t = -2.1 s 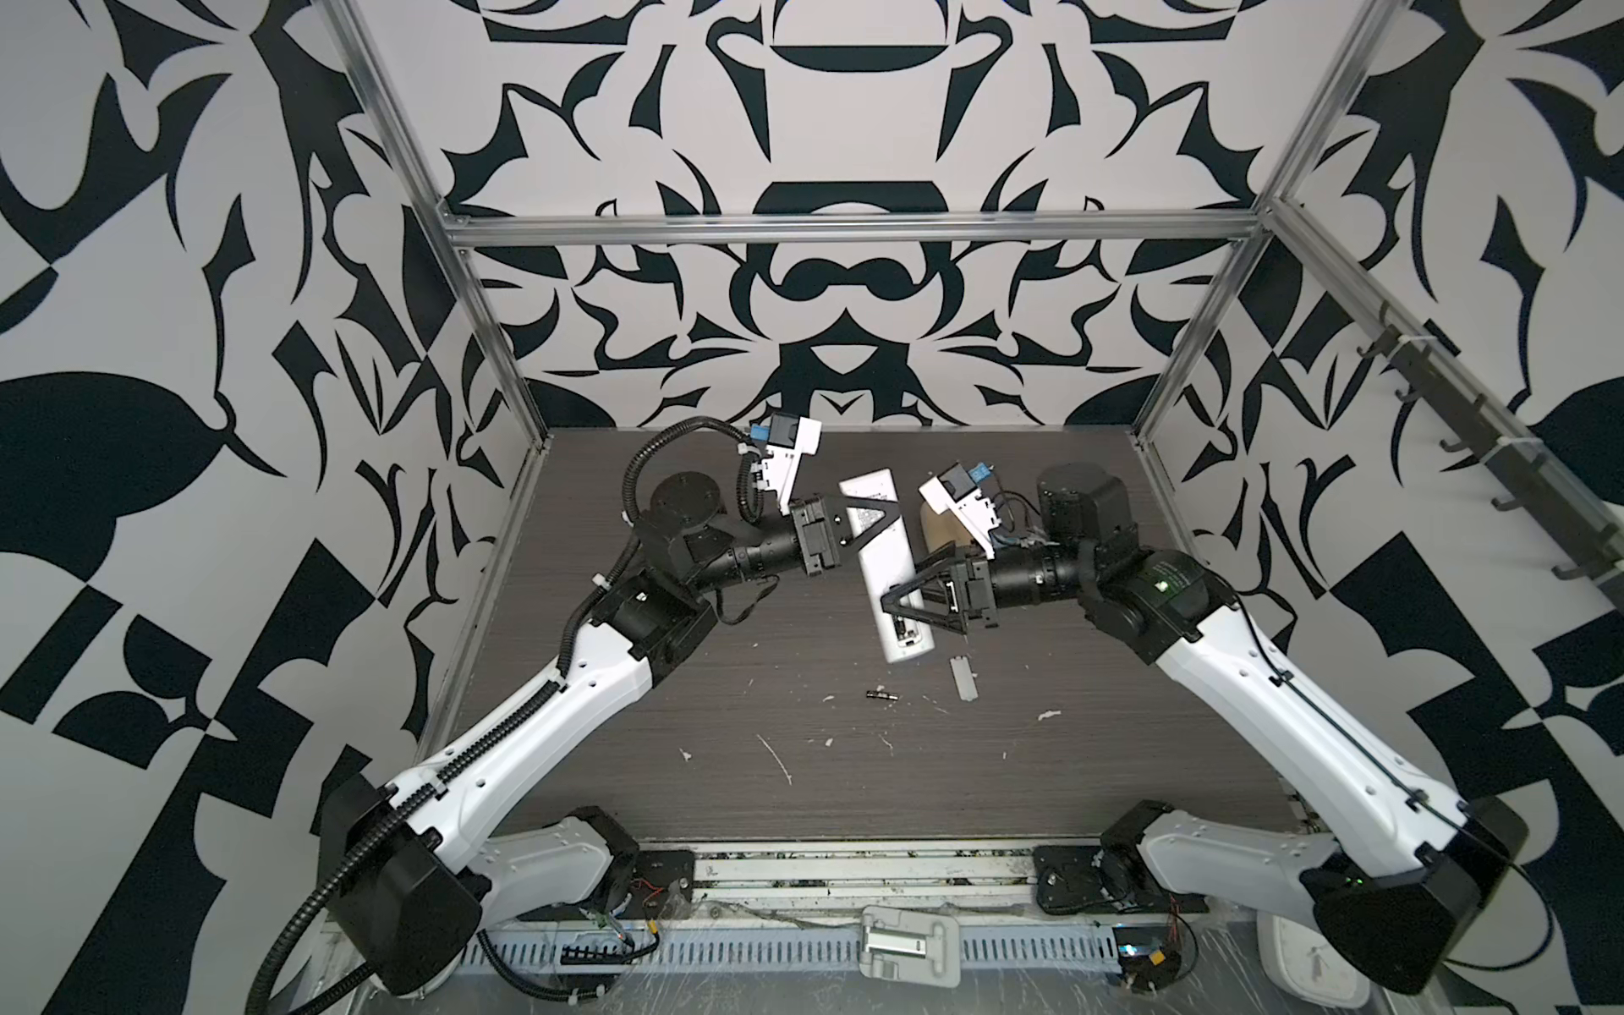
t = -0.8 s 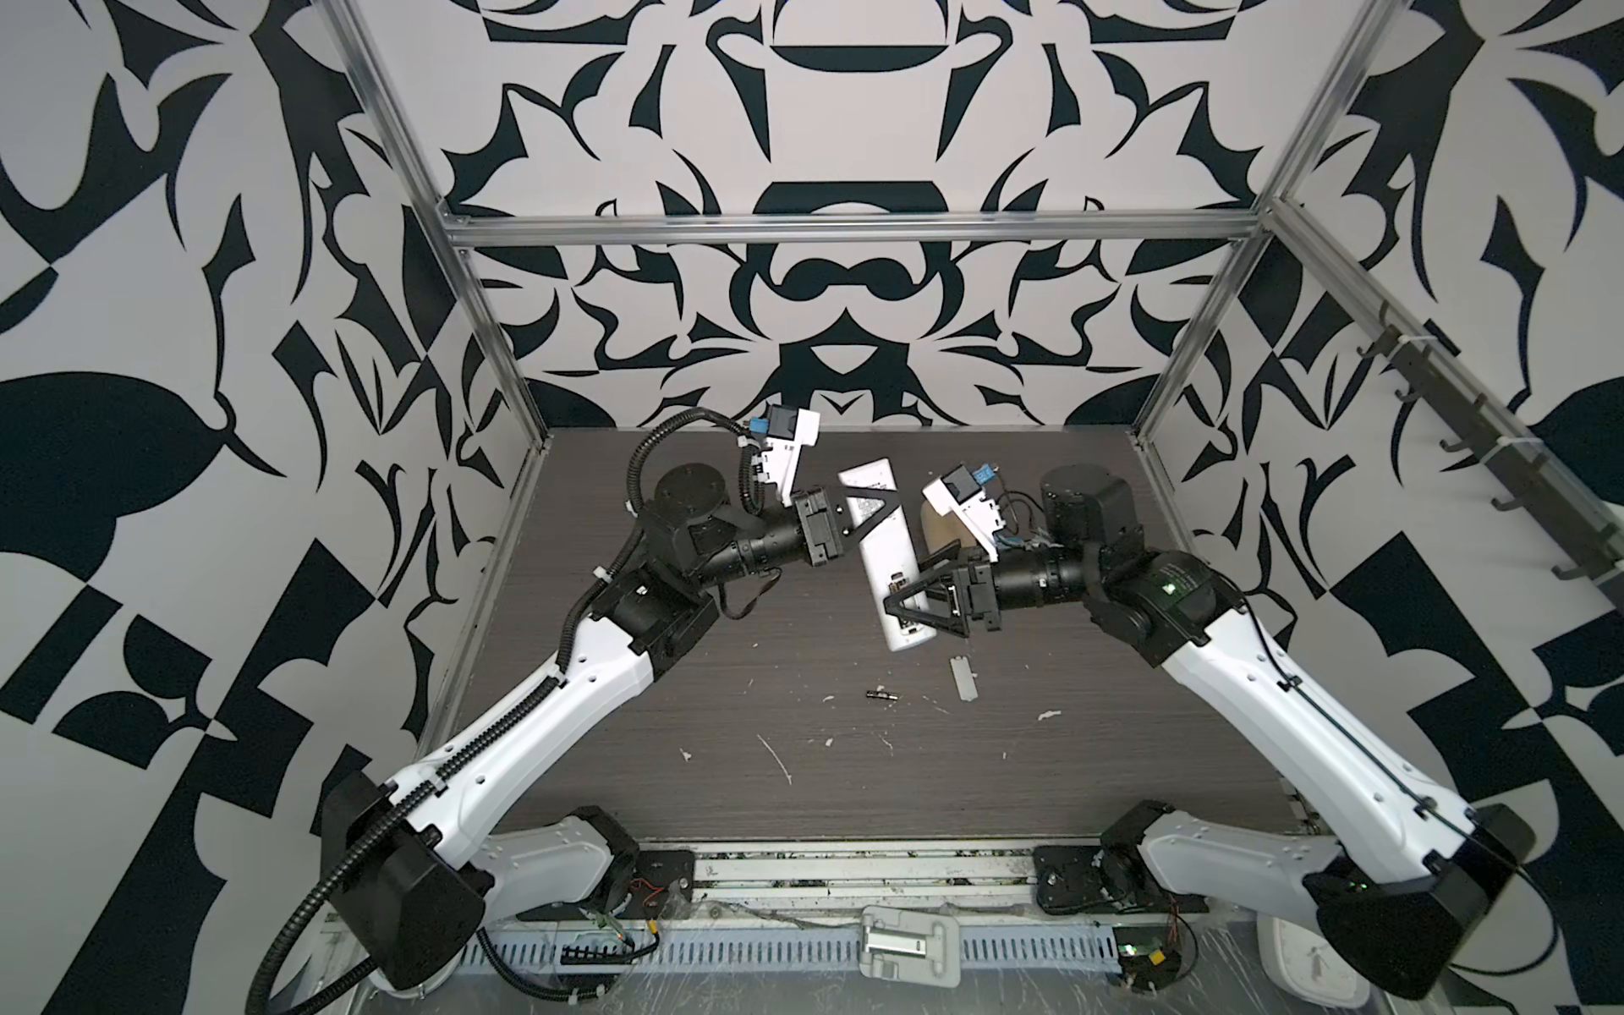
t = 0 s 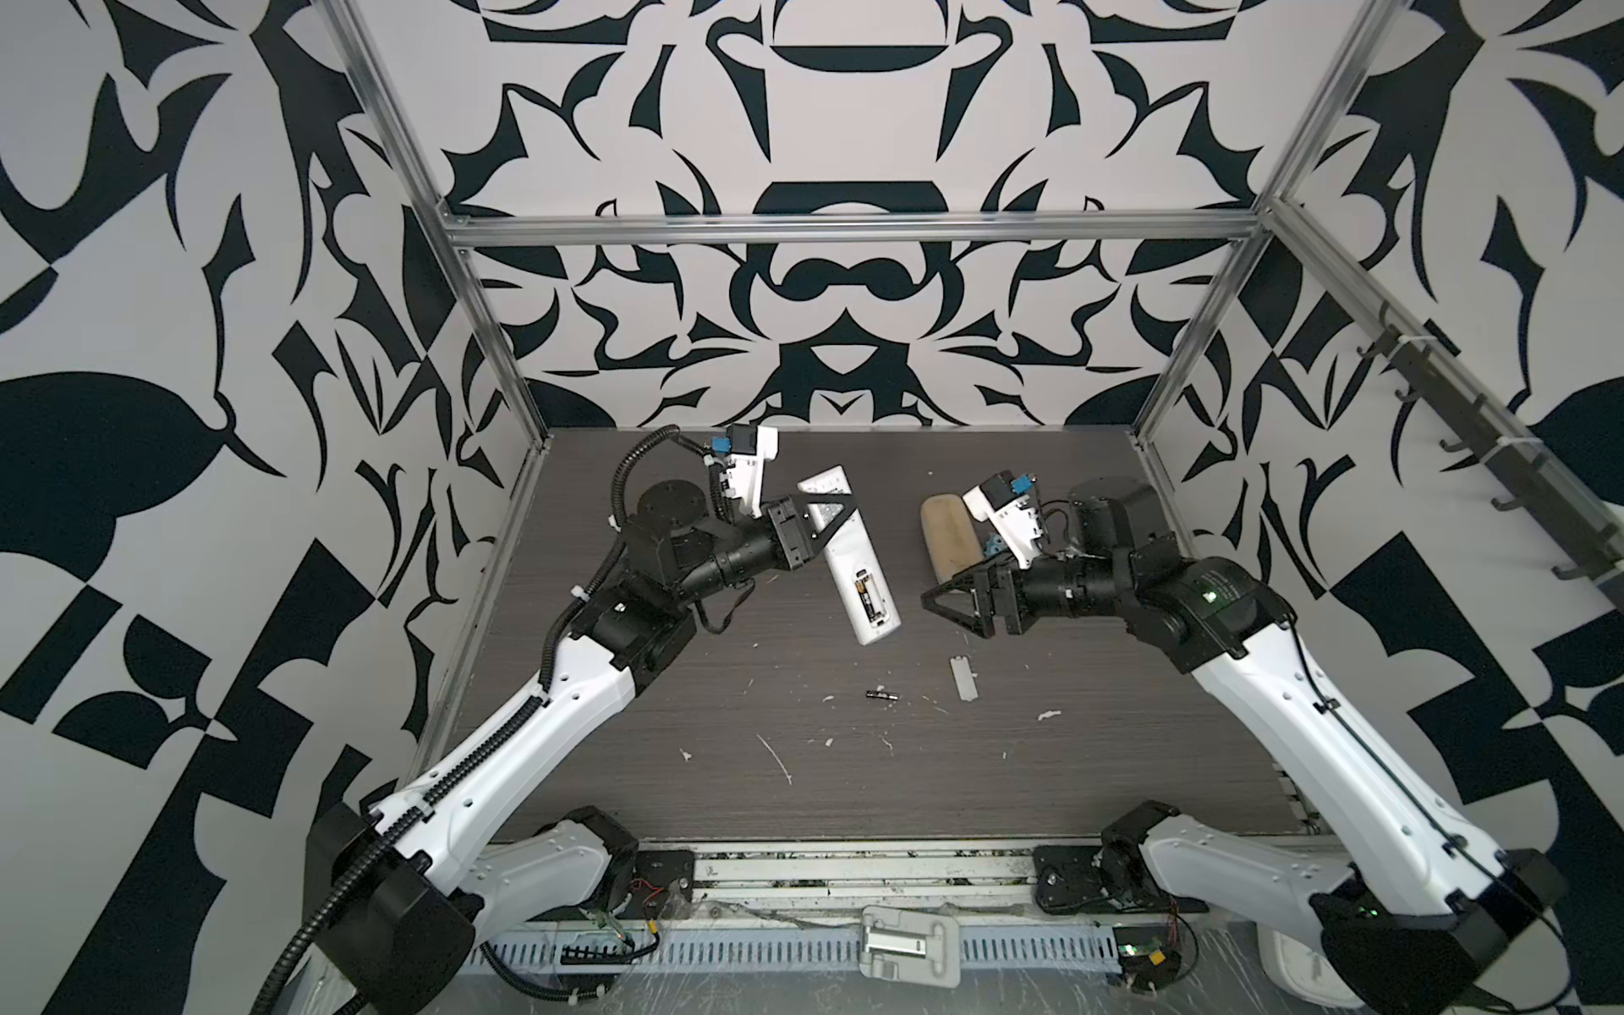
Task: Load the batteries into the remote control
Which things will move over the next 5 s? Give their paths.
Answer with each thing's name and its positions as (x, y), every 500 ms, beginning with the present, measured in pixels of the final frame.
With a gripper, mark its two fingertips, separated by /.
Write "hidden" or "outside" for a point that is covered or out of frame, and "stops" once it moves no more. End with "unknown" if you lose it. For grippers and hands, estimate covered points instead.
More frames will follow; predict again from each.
white remote control: (850, 556) (794, 589) (767, 633) (777, 652) (780, 655) (774, 656) (773, 660) (771, 663) (768, 668) stops
small black battery: (865, 601) (815, 629) (789, 672) (795, 692) (799, 697) (794, 696) (794, 698) (791, 699) stops
robot's left gripper: (848, 502)/(855, 502) (786, 539)/(794, 537) (751, 592)/(759, 588) (777, 603)/(784, 600) (773, 594)/(778, 591) (762, 604)/(767, 600) (761, 612)/(767, 607) (757, 612)/(763, 607) (754, 620)/(760, 615) stops
robot's right gripper: (923, 600)/(952, 582) (919, 637)/(961, 622) (902, 669)/(946, 656) (896, 677)/(933, 654) (879, 682)/(908, 657) (873, 693)/(900, 671) (872, 701)/(894, 679) (876, 707)/(893, 683) (885, 709)/(897, 688) (885, 708)/(890, 696) (886, 707)/(889, 700)

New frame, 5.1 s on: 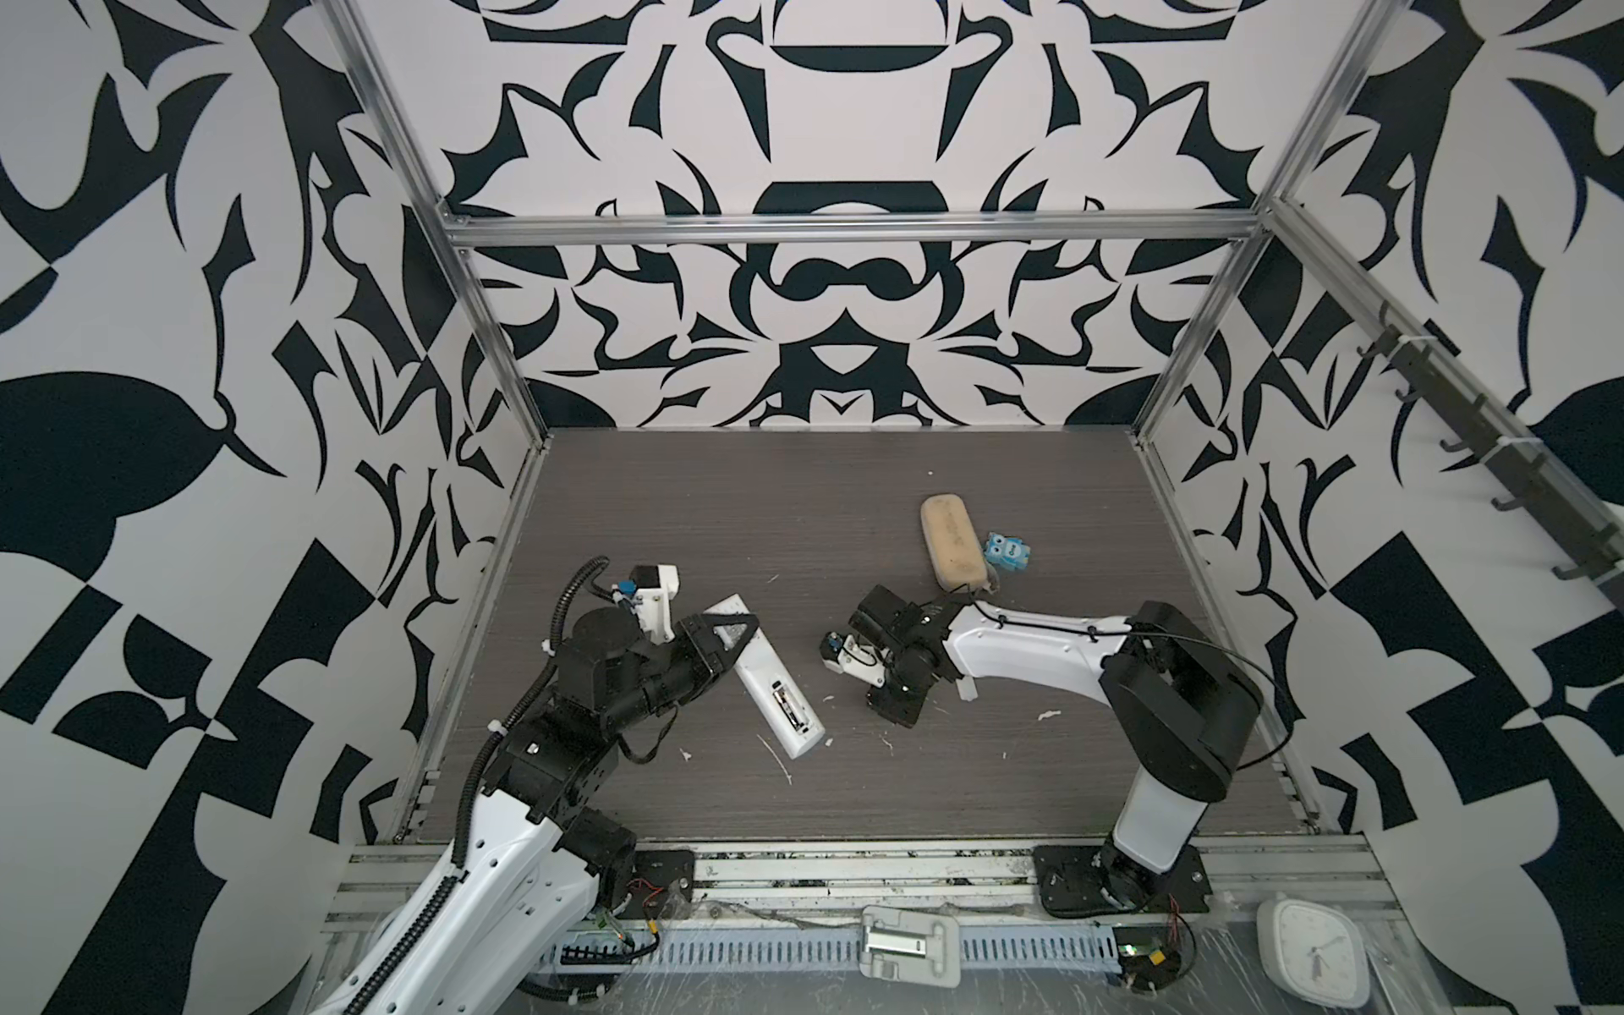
white remote control: (764, 678) (760, 671) (765, 660) (770, 643) (774, 624) stops
small black battery: (787, 710) (785, 704) (788, 693) (794, 676) (799, 657) stops
small black battery: (881, 698) (881, 698) (872, 647) (864, 625) (855, 614) (830, 632) (820, 637) (817, 639) stops
robot's left gripper: (751, 628)/(757, 622) (746, 623)/(751, 617) (751, 616)/(757, 611) (753, 593)/(759, 589) stops
robot's right gripper: (886, 706)/(889, 700) (886, 706)/(889, 700) (877, 664)/(881, 659) (876, 615)/(881, 610) (864, 630)/(868, 625) (836, 645)/(840, 639) (830, 653)/(834, 648) (828, 655)/(832, 650) stops

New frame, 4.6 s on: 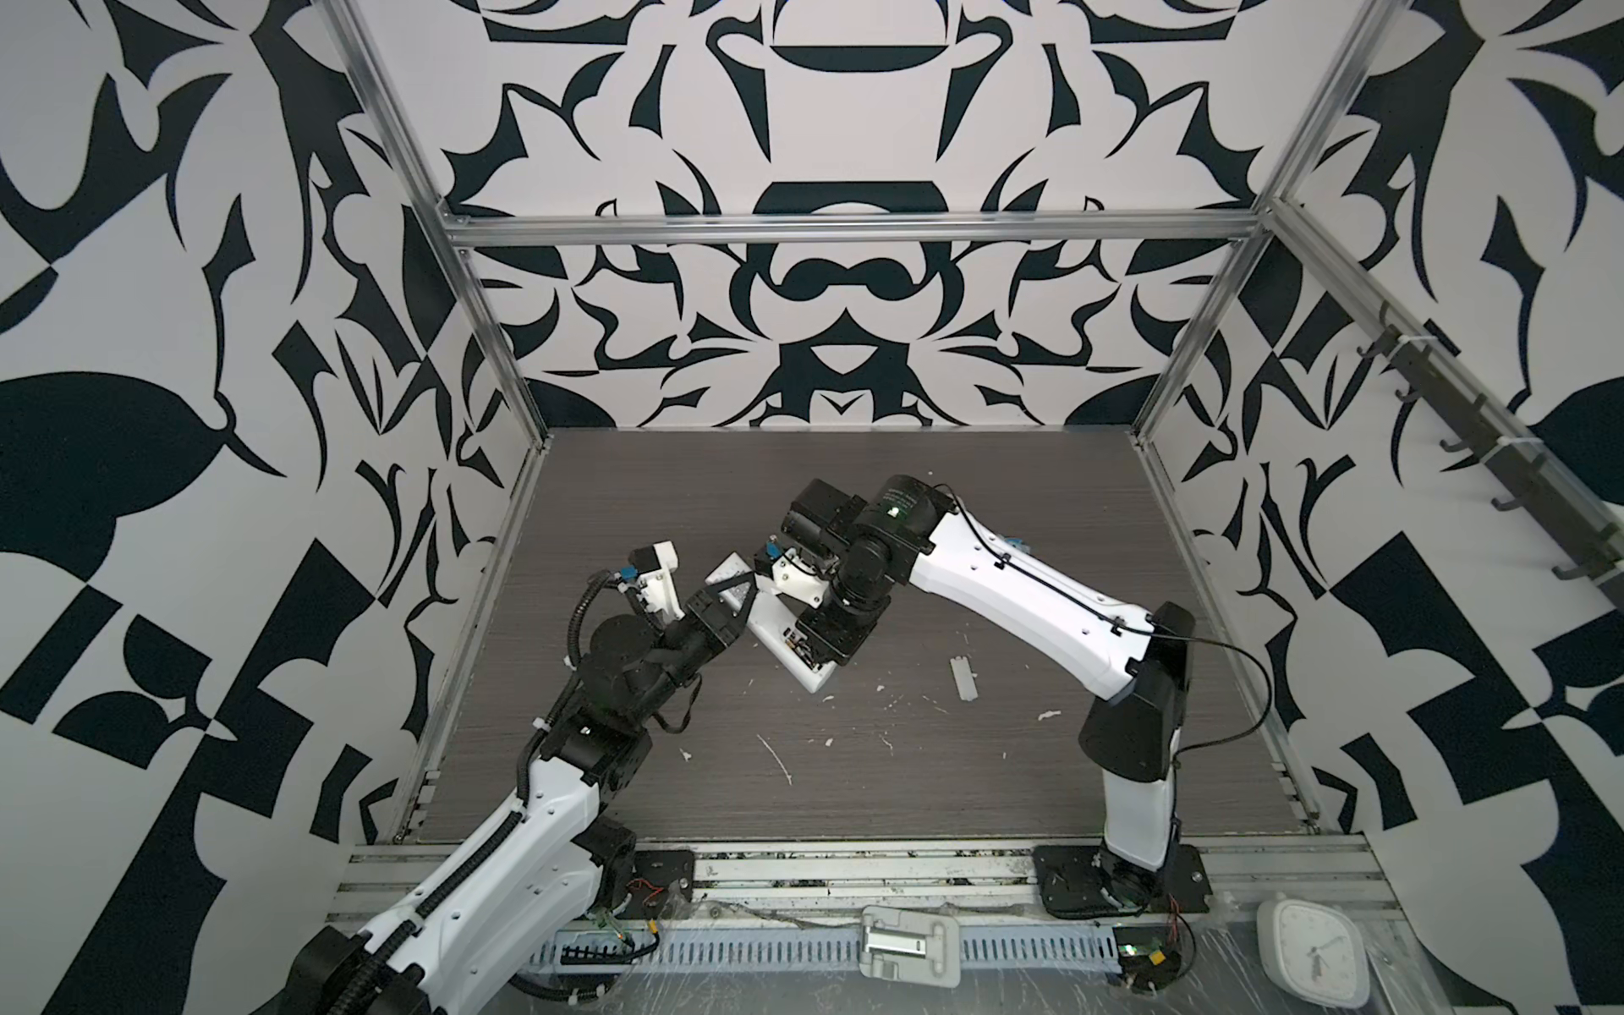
white remote control: (774, 624) (771, 624) (774, 624) (792, 634) (800, 627) (808, 621) stops
small black battery: (802, 652) (802, 652) (804, 655) (817, 665) (824, 661) stops
small black battery: (807, 645) (807, 645) (809, 650) (825, 660) (832, 656) stops
robot's left gripper: (755, 581)/(759, 577) (755, 581)/(759, 577) (757, 581)/(761, 577) (777, 589)/(780, 584) (794, 575)/(796, 571) (802, 569)/(803, 566) stops
robot's right gripper: (818, 658)/(822, 653) (815, 658)/(822, 649) (810, 655)/(823, 640) (835, 653)/(852, 629) (868, 704)/(885, 666) (866, 677)/(880, 645) (859, 678)/(871, 649) (852, 674)/(864, 649) (847, 673)/(860, 645) (854, 672)/(869, 639) (872, 682)/(881, 654)

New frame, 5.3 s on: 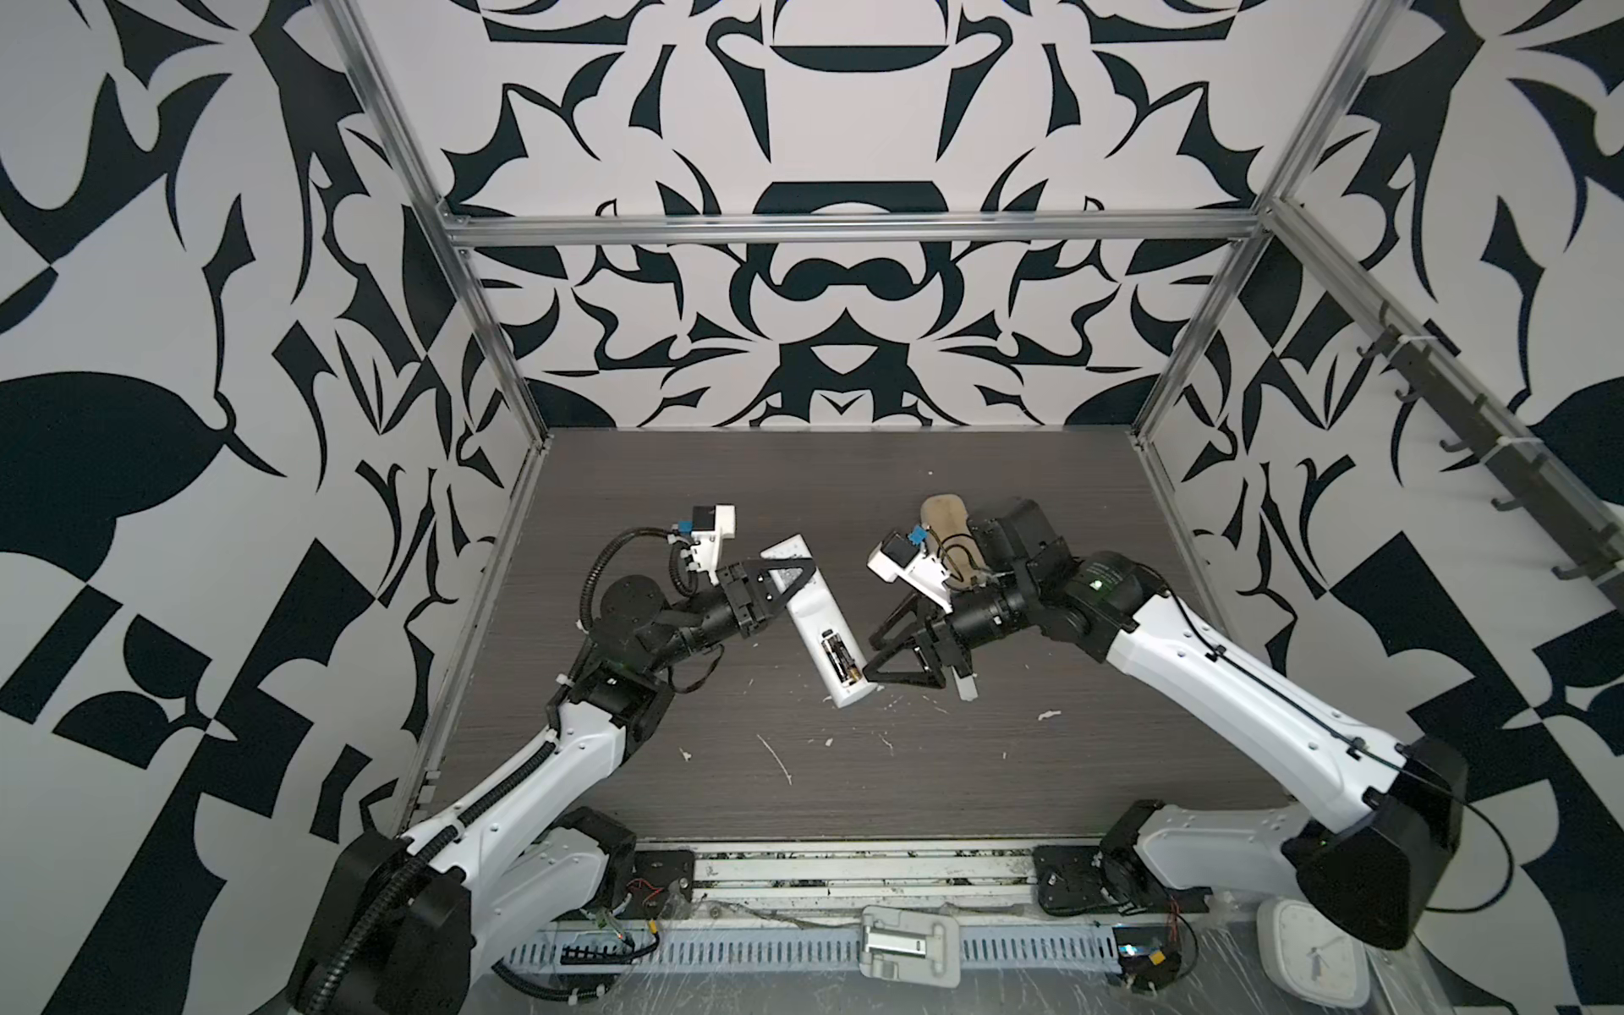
robot's right gripper: (866, 673)/(871, 645) (865, 678)/(871, 651) (862, 675)/(868, 650) (857, 667)/(864, 648) (854, 662)/(861, 651) (855, 660)/(861, 653) (857, 652)/(863, 645) (868, 650)/(883, 631) (856, 657)/(876, 621) (841, 658)/(859, 626) (840, 652)/(849, 631)

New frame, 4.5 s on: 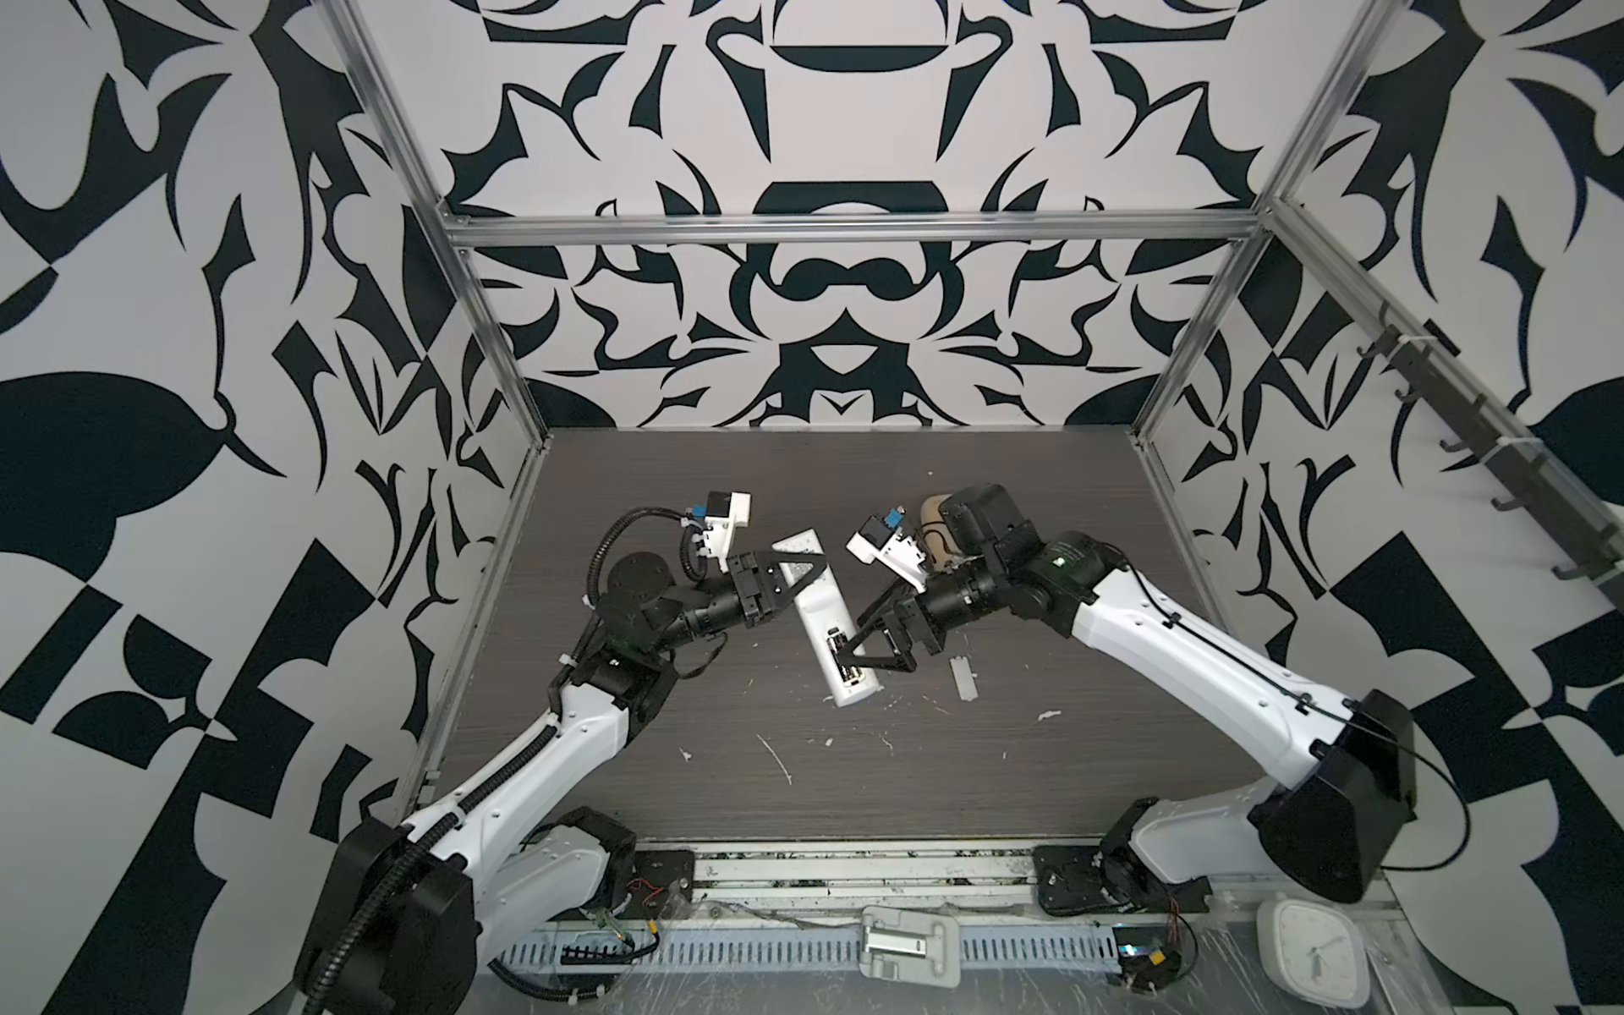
white remote control: (827, 619) (828, 613) (829, 608) (827, 611) (811, 616) (780, 612) (752, 622) (724, 638) (733, 651) (752, 663) (759, 669)
small black battery: (843, 660) (844, 655) (845, 651) (842, 653) (827, 653) (802, 644) (779, 650) (756, 664) (761, 678) (774, 690) (780, 695)
small black battery: (850, 657) (851, 653) (852, 648) (850, 650) (835, 650) (809, 639) (784, 645) (761, 661) (766, 674) (779, 685) (785, 692)
robot's left gripper: (824, 565)/(826, 562) (828, 562)/(829, 558) (832, 551)/(833, 550) (830, 557)/(831, 555) (806, 563)/(810, 559) (765, 565)/(771, 559) (725, 573)/(733, 564) (693, 613)/(701, 603) (708, 610)/(716, 600) (732, 626)/(741, 617) (742, 627)/(751, 618)
robot's right gripper: (841, 658)/(859, 626) (840, 652)/(849, 631) (845, 645)/(847, 640) (846, 640)/(852, 622) (868, 613)/(888, 592) (915, 613)/(950, 602) (944, 626)/(990, 621) (952, 645)/(1002, 648) (944, 664)/(992, 668) (939, 676)/(981, 676) (934, 669)/(968, 666)

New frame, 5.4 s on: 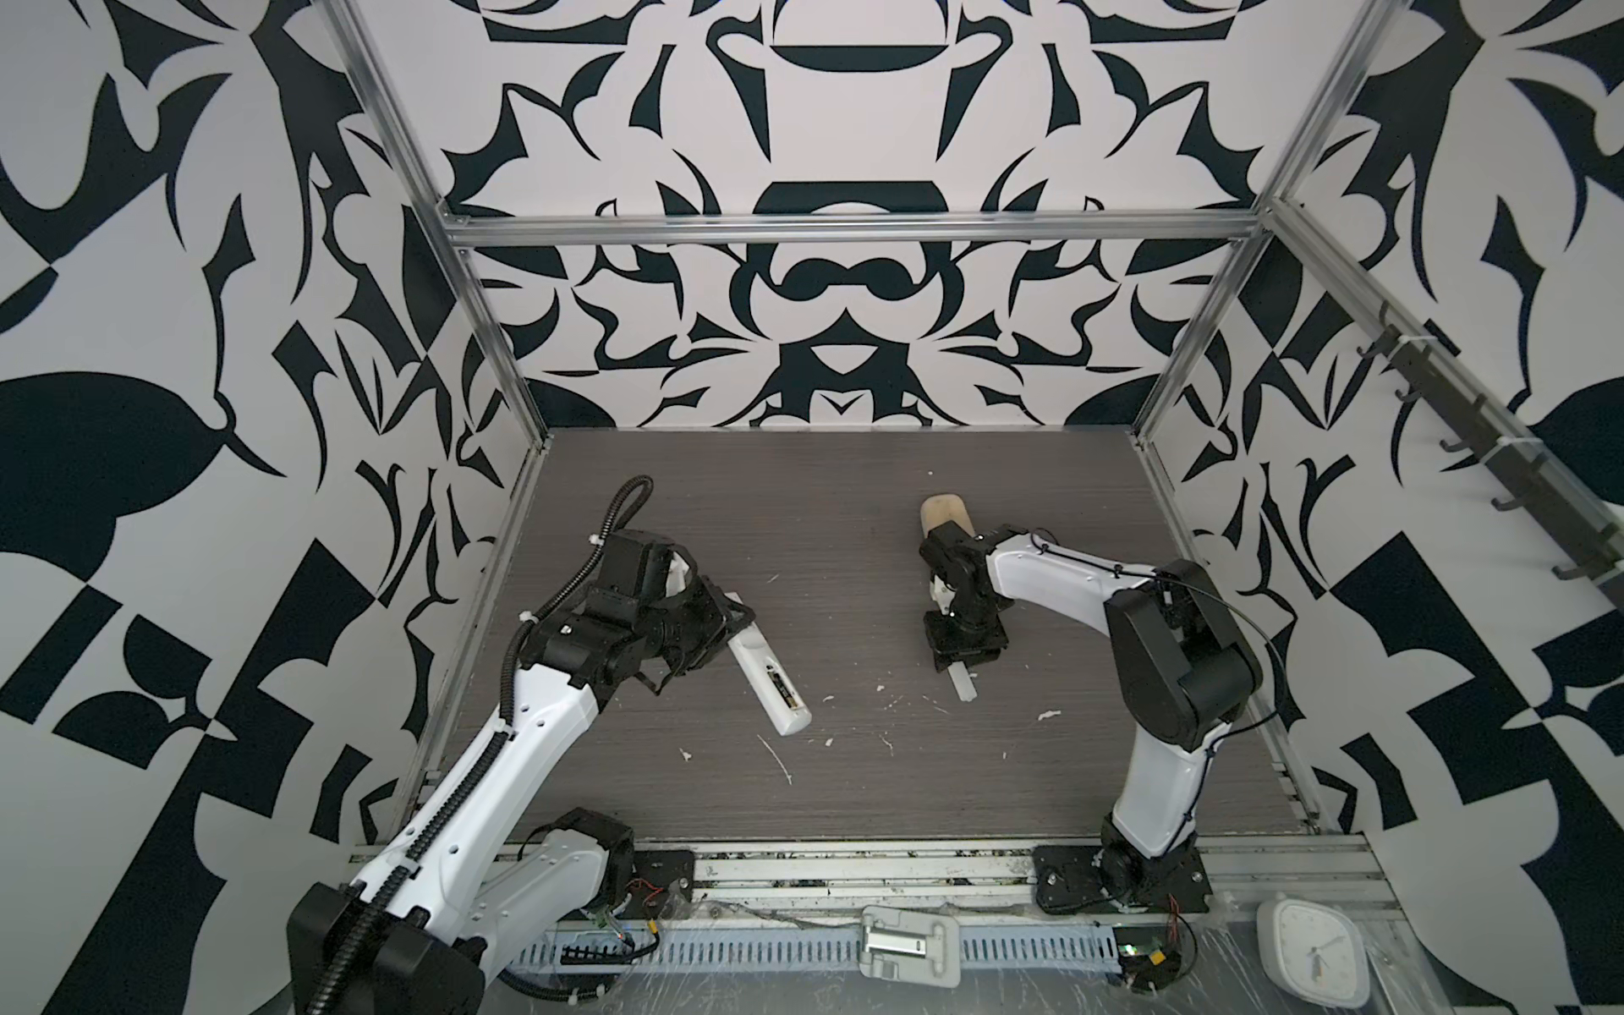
white remote control: (761, 667) (764, 670) (764, 665) (769, 652) (765, 632) (760, 614) (757, 607) (754, 604) (742, 595) stops
small black battery: (782, 693) (784, 695) (787, 693) (788, 684) (783, 666) (779, 651) (778, 645) (776, 642) (768, 630) stops
small black battery: (787, 690) (789, 693) (792, 688) (794, 680) (790, 664) (787, 649) (786, 642) (784, 637) (775, 625) stops
white battery cover: (962, 680) (959, 680) (954, 683) (949, 661) (928, 620) (907, 593) (875, 584) (832, 576) (804, 585) (776, 609) (776, 609)
robot's left gripper: (744, 624)/(752, 615) (746, 629)/(753, 619) (747, 626)/(755, 616) (755, 611)/(763, 603) (755, 586)/(762, 580) (751, 560)/(758, 556) (750, 557)/(757, 553) (745, 554)/(752, 550) (728, 544)/(735, 540) stops
robot's right gripper: (938, 669)/(965, 666) (946, 669)/(964, 666) (940, 672)/(955, 669) (935, 647)/(950, 644) (921, 606)/(936, 604) (897, 575)/(912, 573) (877, 555)/(892, 553) (824, 555)/(838, 548) (793, 563)/(807, 555) (767, 590)/(780, 580) (766, 595)/(780, 585)

